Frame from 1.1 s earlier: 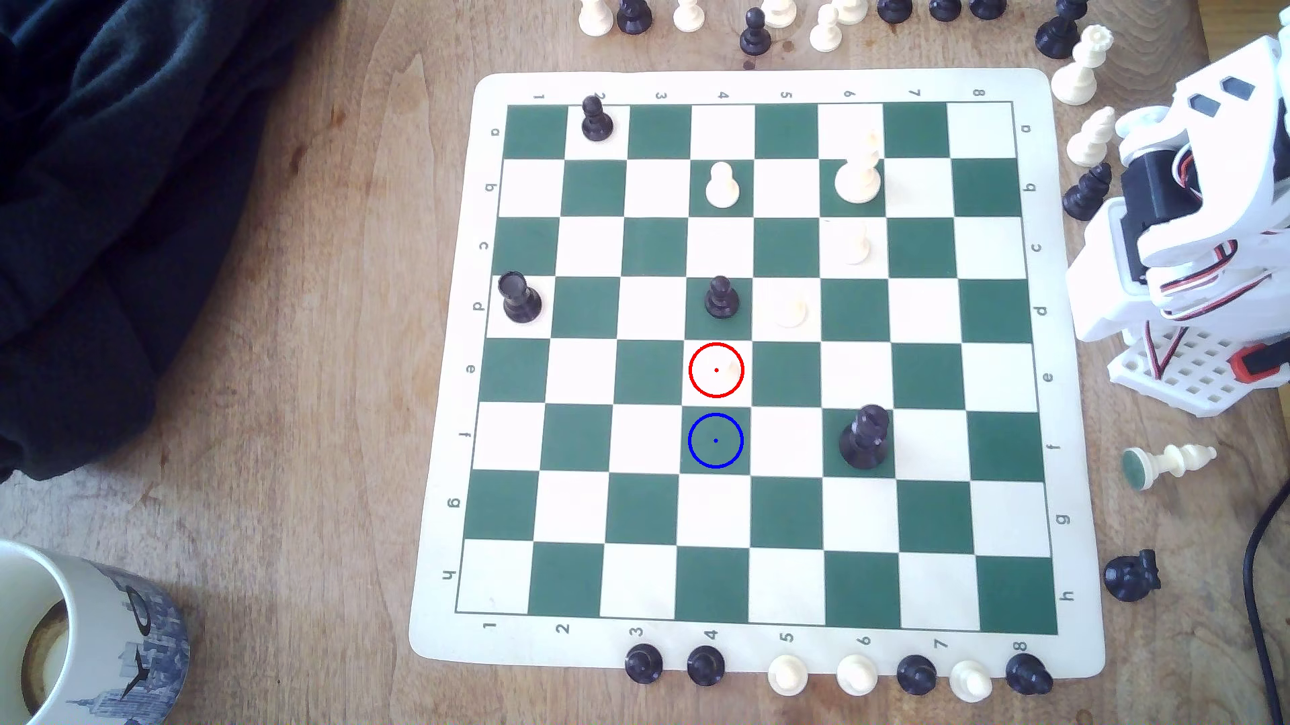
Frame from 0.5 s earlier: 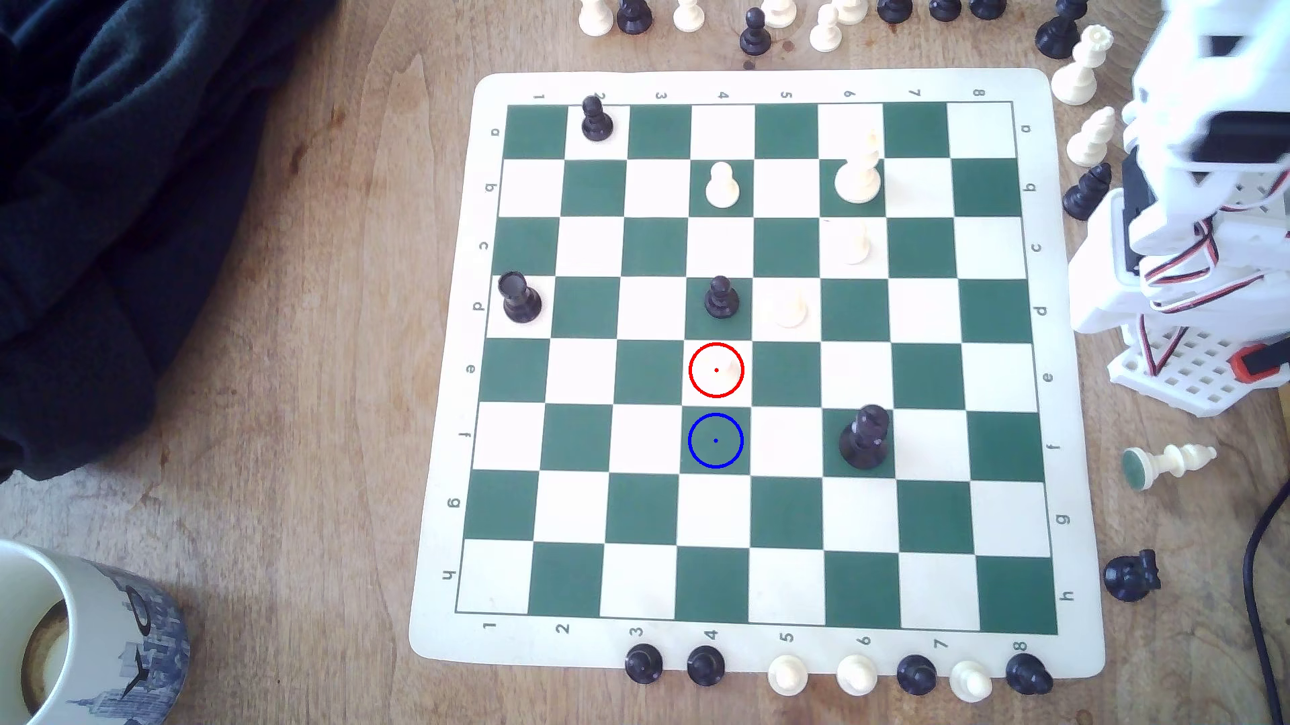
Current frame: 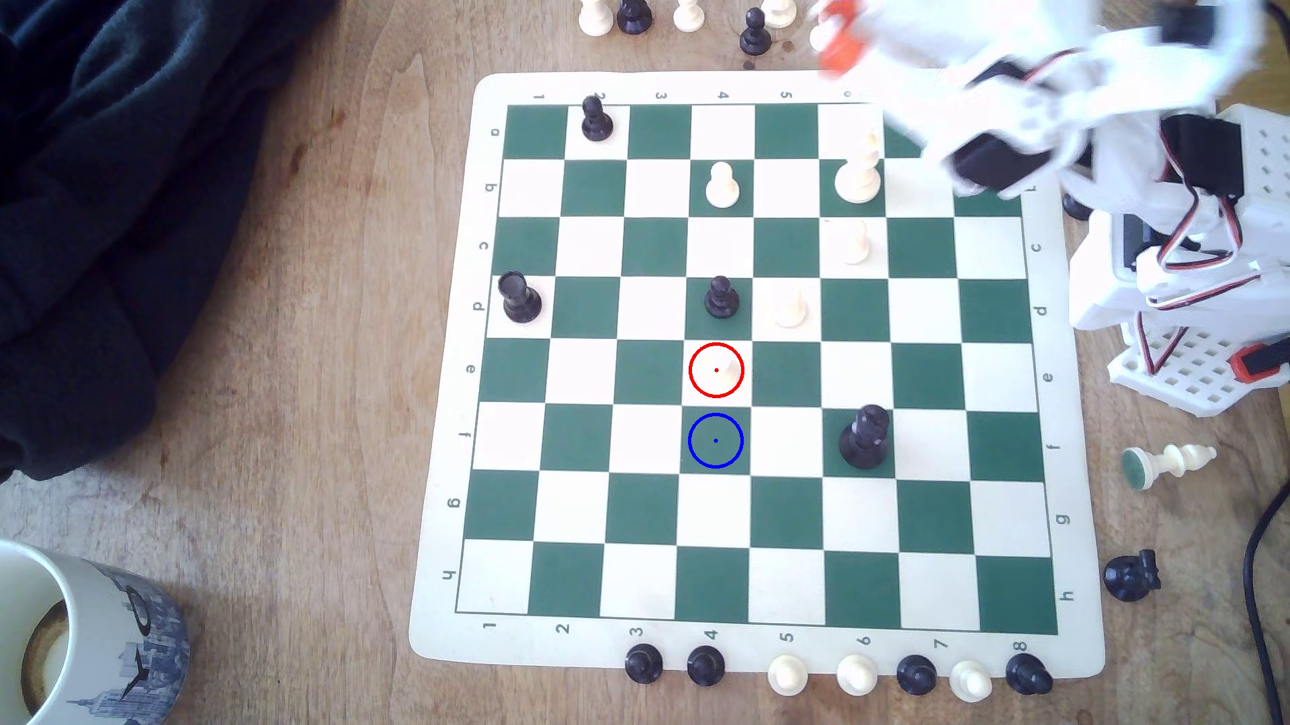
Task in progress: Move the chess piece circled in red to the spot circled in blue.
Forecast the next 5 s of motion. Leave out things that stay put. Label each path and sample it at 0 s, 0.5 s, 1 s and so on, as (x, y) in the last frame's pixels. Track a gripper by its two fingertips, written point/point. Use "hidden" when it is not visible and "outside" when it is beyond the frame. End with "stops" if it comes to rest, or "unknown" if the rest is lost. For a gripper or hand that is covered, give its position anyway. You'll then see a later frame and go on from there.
white pawn: (718, 369) (718, 369) (718, 369) (718, 369) (718, 369) (718, 369) (716, 366) (716, 365) (716, 367) (719, 375) (713, 423)
gripper: (797, 62)/(798, 56) (764, 187)/(764, 180) (780, 283)/(776, 246) (741, 328)/(740, 294) (732, 364)/(729, 328) (718, 366)/(716, 327) (712, 373)/(710, 340) (706, 375)/(705, 351) (708, 381)/(707, 364) (705, 379)/(703, 361) (703, 453)/(699, 435)

